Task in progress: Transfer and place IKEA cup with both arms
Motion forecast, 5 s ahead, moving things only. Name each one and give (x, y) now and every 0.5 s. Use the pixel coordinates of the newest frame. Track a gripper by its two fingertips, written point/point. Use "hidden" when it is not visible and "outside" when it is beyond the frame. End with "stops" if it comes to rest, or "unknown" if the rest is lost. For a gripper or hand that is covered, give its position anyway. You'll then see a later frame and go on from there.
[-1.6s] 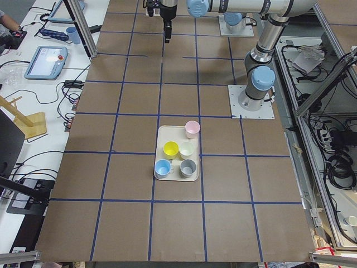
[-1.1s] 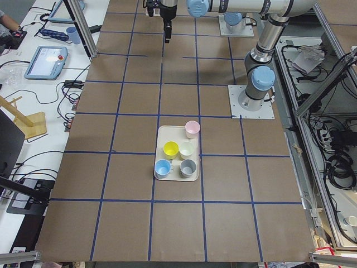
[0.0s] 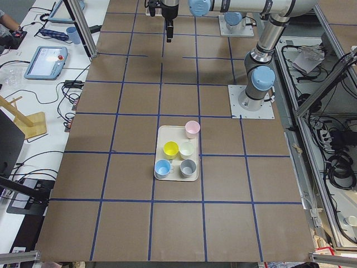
robot's left gripper: (169, 42)/(167, 31) (175, 40)/(172, 26) (174, 42)/(170, 26) (172, 49)/(168, 30) (169, 36)/(162, 18) (171, 20)/(165, 1) (165, 13)/outside (166, 8)/outside (169, 4)/outside (174, 4)/outside outside
robot's right gripper: outside outside outside outside outside/(172, 2) outside/(173, 1) outside/(173, 1) outside/(174, 2) stops

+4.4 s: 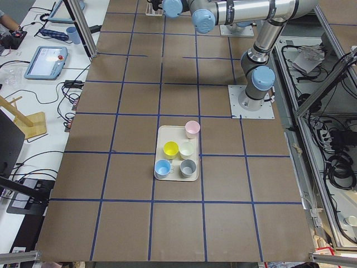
light blue cup: hidden hidden hidden hidden hidden hidden (173, 57) (171, 78) (168, 109) (167, 125) (168, 127)
robot's left gripper: (173, 4)/outside outside outside outside outside (174, 3)/(174, 3) (174, 40)/(173, 39) (166, 74)/(166, 74) (166, 110)/(166, 109) (169, 122)/(169, 121) (169, 126)/(169, 120)
robot's right gripper: outside/(175, 3) outside/(175, 3) outside/(175, 3) outside/(175, 2) outside/(175, 3) outside outside outside outside stops

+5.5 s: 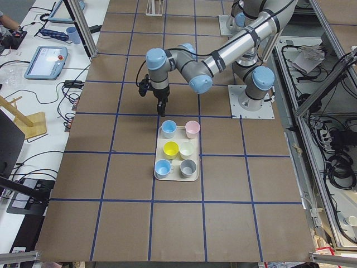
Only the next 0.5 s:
robot's left gripper: (163, 115)/(166, 102) (154, 71)/(155, 58)

